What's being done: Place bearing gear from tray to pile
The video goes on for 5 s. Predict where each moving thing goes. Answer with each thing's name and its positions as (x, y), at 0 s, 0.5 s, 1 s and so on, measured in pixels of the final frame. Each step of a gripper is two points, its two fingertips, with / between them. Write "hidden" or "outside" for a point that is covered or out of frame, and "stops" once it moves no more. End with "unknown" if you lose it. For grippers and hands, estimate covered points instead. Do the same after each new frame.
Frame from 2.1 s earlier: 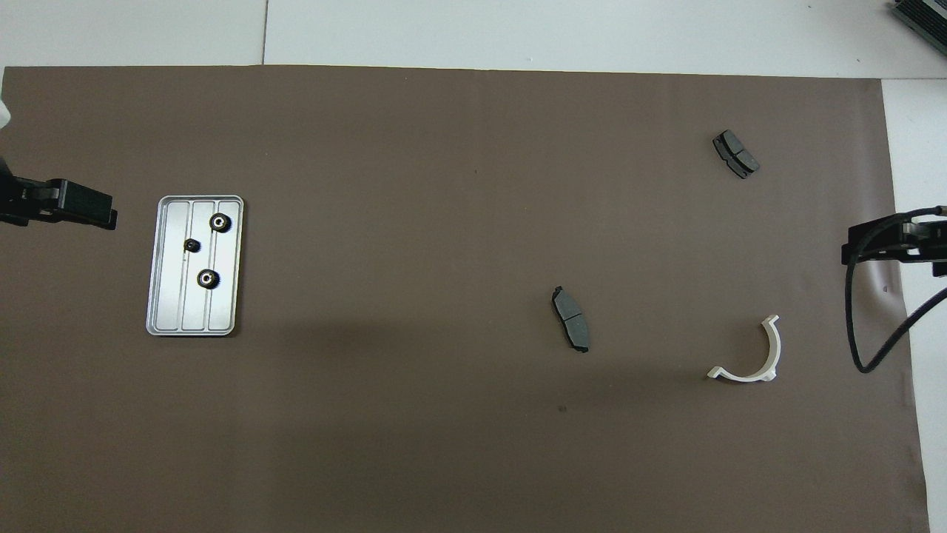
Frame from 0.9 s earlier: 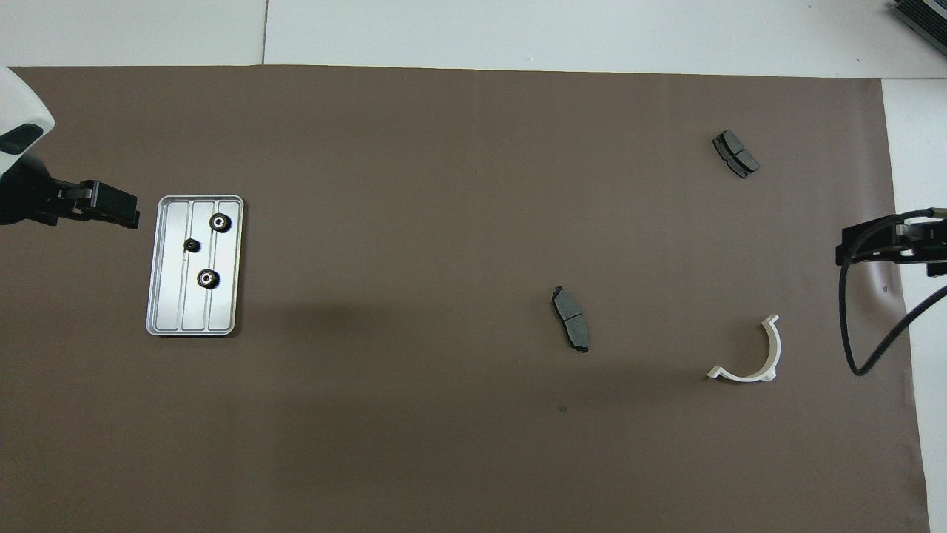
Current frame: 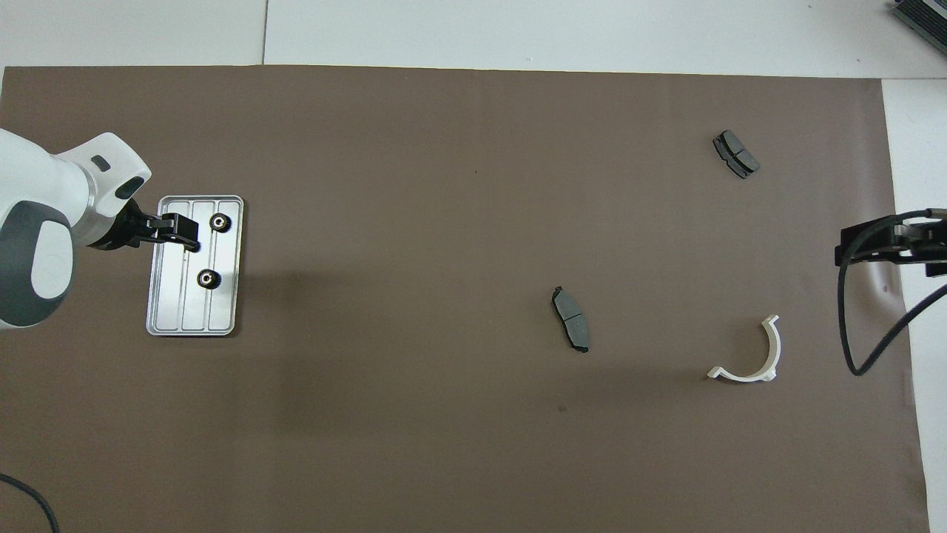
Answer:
black bearing gear: (209, 278) (209, 278) (209, 278) (209, 278) (209, 278) (209, 278) (209, 278) (209, 278) (208, 274) (227, 262) (269, 253)
robot's left gripper: (189, 238)/(136, 239) (196, 251)/(157, 253) (214, 258)/(177, 263) (218, 265)/(183, 269) (220, 275)/(189, 279) (219, 278)/(192, 282) (218, 279)/(194, 282) (216, 279)/(196, 282) (215, 278)/(196, 281) (218, 258)/(197, 261) (303, 261)/(283, 267)

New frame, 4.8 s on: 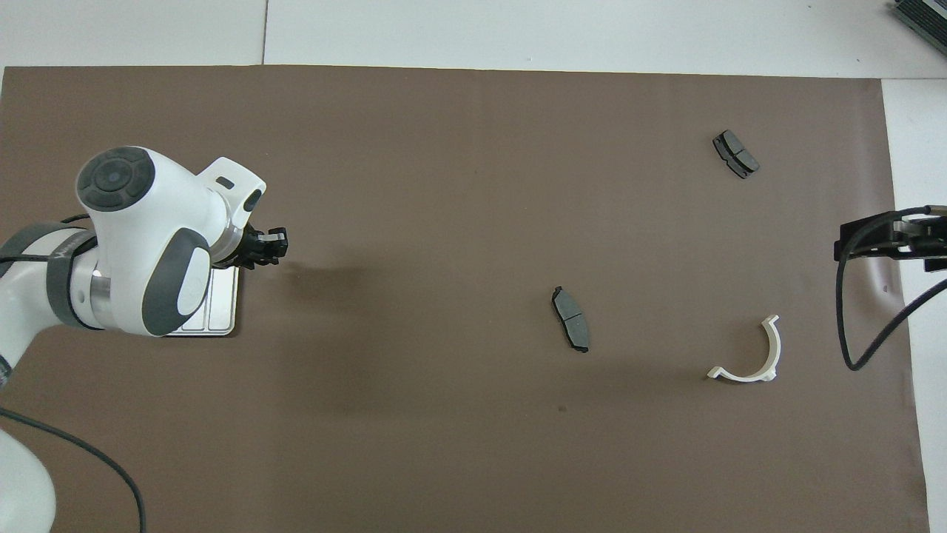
black bearing gear: (269, 253) hidden hidden hidden hidden hidden (473, 314) (473, 314) hidden hidden hidden
robot's left gripper: (272, 256)/(252, 260) (356, 274)/(337, 282) (426, 289)/(408, 299) (461, 309)/(443, 318) (482, 312)/(461, 322) (481, 298)/(449, 314) (384, 242)/(351, 253) (293, 221)/(260, 226) (233, 216)/(201, 221) (220, 212)/(192, 216) (220, 207)/(193, 212)
robot's right gripper: (927, 261)/(842, 251) (897, 237)/(818, 228) (851, 214)/(782, 212) (820, 211)/(754, 211) (801, 215)/(736, 216) (790, 216)/(725, 218) (666, 243)/(604, 242) (553, 277)/(495, 273) (516, 307)/(464, 306) (503, 321)/(455, 325) (498, 313)/(455, 318)

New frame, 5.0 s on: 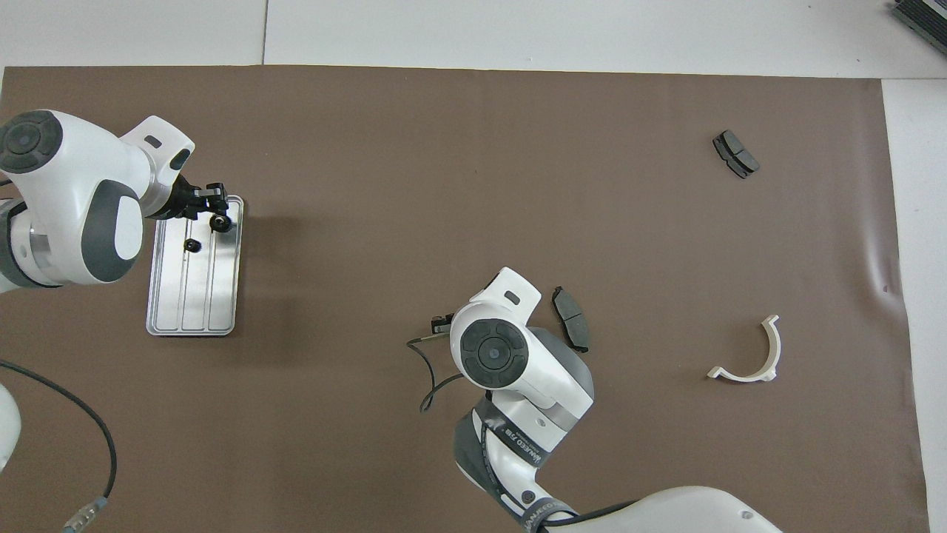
black bearing gear: (220, 222) (220, 222) (220, 222) (220, 222) (220, 222) (220, 222) (245, 222) (326, 231) (380, 237) hidden (453, 269)
robot's left gripper: (220, 207)/(193, 212) (224, 206)/(197, 211) (227, 209)/(201, 214) (230, 213)/(203, 218) (228, 213)/(205, 218) (226, 214)/(207, 217) (231, 203)/(211, 208) (322, 208)/(304, 217) (416, 233)/(399, 244) (455, 247)/(437, 259) (448, 233)/(419, 253)
robot's right gripper: (498, 312)/(455, 318) (494, 310)/(456, 315) (486, 308)/(463, 310) (489, 299)/(471, 300) (577, 260)/(556, 259) (695, 235)/(674, 234) (737, 228)/(718, 226) (737, 224)/(717, 222) (767, 214)/(716, 208) (772, 210)/(714, 206) (750, 213)/(691, 208)

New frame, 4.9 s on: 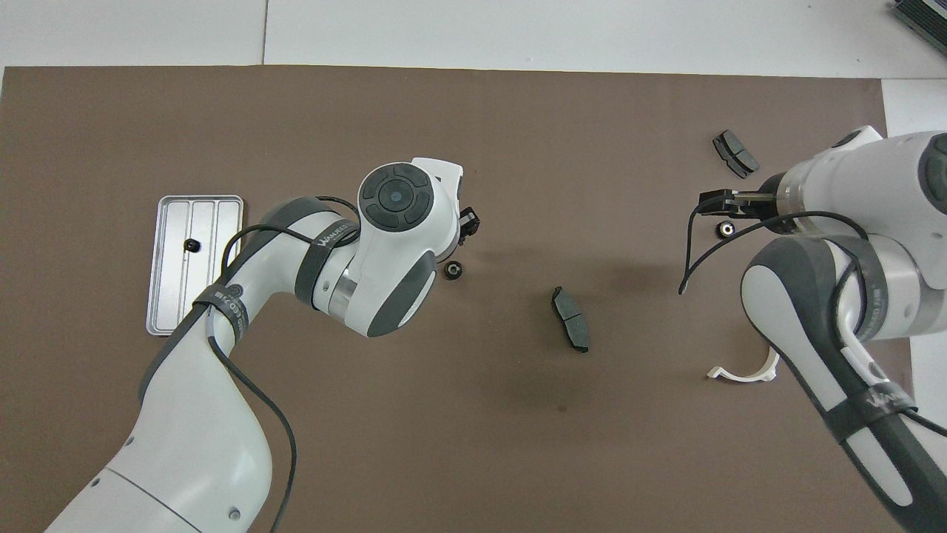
robot's left gripper: (455, 237)/(425, 257) (367, 204)/(338, 219) (260, 195)/(231, 202) (210, 208)/(180, 212) (196, 234)/(169, 236) (196, 241)/(169, 243) (199, 241)/(174, 243) (201, 243)/(180, 244) stops
robot's right gripper: (765, 212)/(705, 207) (664, 225)/(606, 224) (561, 241)/(504, 240) (504, 264)/(451, 265) (482, 263)/(432, 265) (475, 262)/(440, 263) (471, 270)/(437, 272) (469, 273)/(442, 274) (464, 271)/(446, 271) (548, 228)/(528, 226) (677, 221)/(656, 222)

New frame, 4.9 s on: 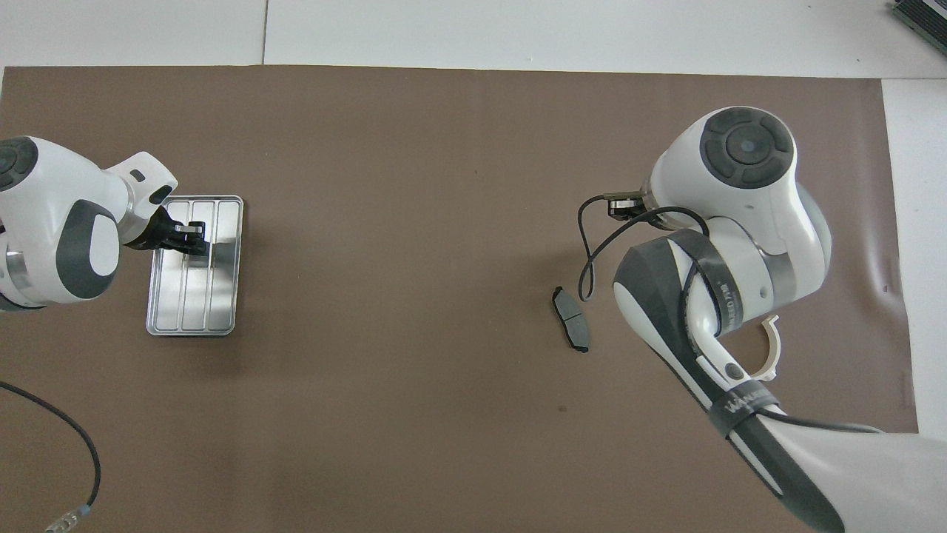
small black bearing gear: (191, 244) (201, 244) hidden hidden hidden hidden hidden (456, 303) (456, 303) hidden hidden
robot's left gripper: (198, 244)/(185, 245) (207, 242)/(193, 243) (241, 224)/(227, 225) (350, 242)/(336, 246) (430, 271)/(416, 275) (469, 298)/(456, 302) (476, 296)/(448, 304) (443, 267)/(415, 276) (292, 234)/(264, 237) (173, 228)/(140, 229) (116, 216)/(46, 216)
robot's right gripper: (660, 216)/(638, 216) (712, 254)/(693, 256) (711, 278)/(692, 280) (733, 269)/(682, 273) (762, 223)/(703, 225) (734, 210)/(672, 210) (720, 212)/(659, 212) (651, 232)/(591, 229) (561, 257)/(504, 252) (502, 286)/(449, 282) (488, 298)/(437, 297)

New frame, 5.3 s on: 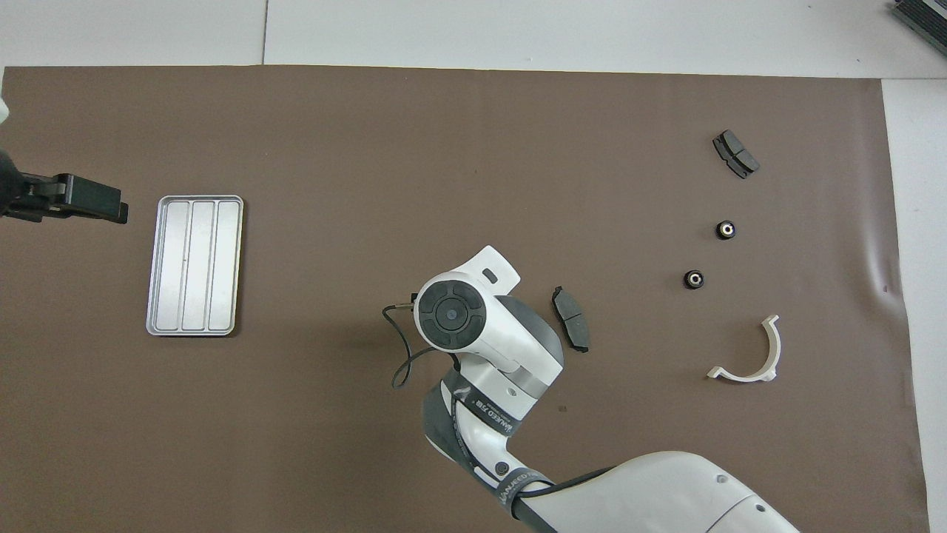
robot's left gripper: (117, 213)/(36, 212) (136, 207)/(57, 205) stops
robot's right gripper: (486, 300)/(437, 299) (478, 301)/(447, 300) (477, 301)/(448, 301) (470, 301)/(454, 301) (474, 296)/(461, 295) (542, 262)/(528, 260) (646, 209)/(632, 208) (691, 212)/(678, 212) (686, 223)/(668, 223) (713, 209)/(661, 208) (776, 182)/(711, 179)

